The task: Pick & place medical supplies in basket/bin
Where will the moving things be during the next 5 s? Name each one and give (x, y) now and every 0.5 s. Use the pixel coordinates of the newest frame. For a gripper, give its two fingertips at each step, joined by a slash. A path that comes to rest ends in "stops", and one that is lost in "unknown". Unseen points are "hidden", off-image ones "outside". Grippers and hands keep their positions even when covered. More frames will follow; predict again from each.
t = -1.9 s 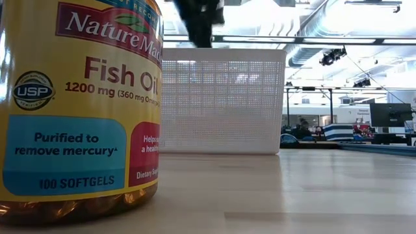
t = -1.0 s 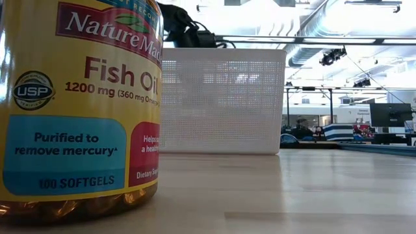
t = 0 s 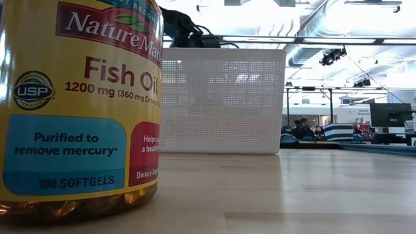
robot's left gripper: (205, 101)/(206, 101) (203, 101)/(205, 102) (207, 81)/(213, 80) (222, 44)/(228, 39) (198, 18)/(203, 10) outside (92, 32)/(88, 23) (61, 64)/(58, 59) (50, 99)/(48, 97) (59, 102)/(58, 101) (63, 76)/(59, 72)
robot's right gripper: outside outside outside outside/(327, 11) outside/(330, 6) outside outside outside stops

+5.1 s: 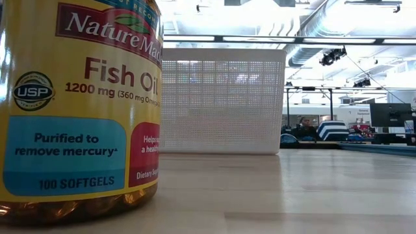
small yellow-orange package: hidden hidden hidden hidden hidden hidden hidden hidden hidden (182, 29) (176, 49)
robot's left gripper: (62, 71)/(58, 66) (63, 75)/(46, 61) (75, 88)/(45, 73) (76, 99)/(51, 87) (61, 123)/(33, 117) (63, 122)/(44, 118) (63, 122)/(45, 118) (73, 105)/(55, 98) (135, 47)/(128, 37) (190, 3)/outside (174, 28)/(176, 24)

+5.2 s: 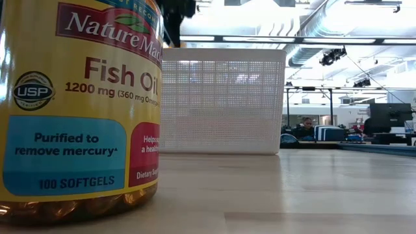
robot's left gripper: (174, 44)/(177, 40) (172, 82)/(175, 79) (167, 103)/(170, 102) (177, 106)/(179, 105) (172, 107)/(175, 106) (166, 101)/(169, 100) (168, 81)/(173, 77) (173, 75)/(178, 69) (159, 98)/(161, 96) (157, 107)/(157, 106) (157, 113)/(154, 112)
robot's right gripper: outside outside outside/(326, 1) outside/(324, 7) (307, 6)/(315, 14) (302, 12)/(312, 18) (277, 11)/(291, 18) (253, 25)/(264, 34) (248, 29)/(259, 39) (256, 27)/(264, 38) (258, 18)/(264, 31)

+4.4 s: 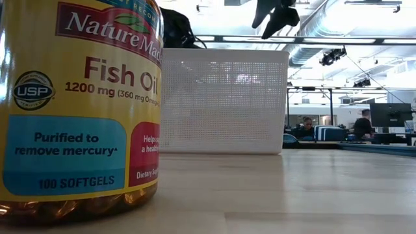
robot's left gripper: (156, 107)/(157, 105) (159, 111)/(157, 110) (155, 126)/(151, 127) (162, 132)/(159, 133) (161, 132)/(159, 133) (159, 131)/(159, 133) (159, 129)/(159, 131) (165, 110)/(168, 111) (186, 85)/(193, 83) (207, 60)/(219, 46) (240, 9)/outside
robot's right gripper: (254, 28)/(263, 39) (258, 20)/(264, 33) (265, 16)/(271, 29) (267, 18)/(272, 30) (266, 20)/(272, 31) (263, 31)/(271, 39) (263, 33)/(271, 41) (264, 37)/(272, 43) (264, 36)/(271, 43) (270, 16)/(276, 25) outside

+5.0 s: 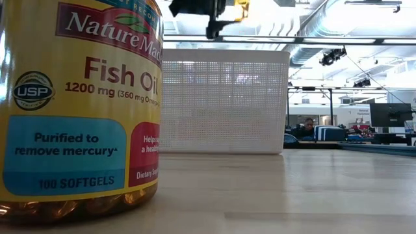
small yellow-orange package: (238, 7) hidden hidden hidden hidden hidden hidden hidden hidden (264, 4) (260, 5)
robot's left gripper: (240, 9)/outside outside outside outside outside outside outside outside outside (243, 1)/outside (242, 6)/outside
robot's right gripper: outside outside outside outside outside outside outside outside outside (268, 6)/(271, 12) (258, 12)/(261, 19)

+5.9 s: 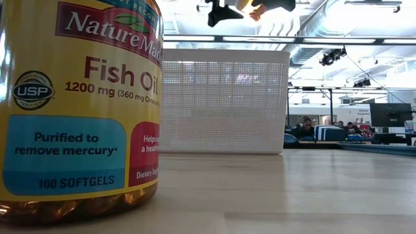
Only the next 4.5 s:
small yellow-orange package: (251, 7) (252, 8) (253, 9) (254, 9) (244, 20) hidden hidden hidden hidden hidden
robot's left gripper: (243, 7)/outside (245, 5)/outside (250, 6)/outside (251, 4)/outside (245, 10)/outside (194, 60)/(199, 53) (172, 103)/(175, 99) (154, 101)/(156, 99) (160, 105)/(160, 102) (149, 121)/(141, 123)
robot's right gripper: (253, 7)/(256, 14) (255, 8)/(258, 15) (257, 10)/(260, 17) (258, 11)/(261, 17) (259, 11)/(263, 20) (278, 23)/(281, 30) (280, 21)/(283, 27) (281, 22)/(284, 27) (274, 19)/(277, 23) (277, 17)/(280, 21)

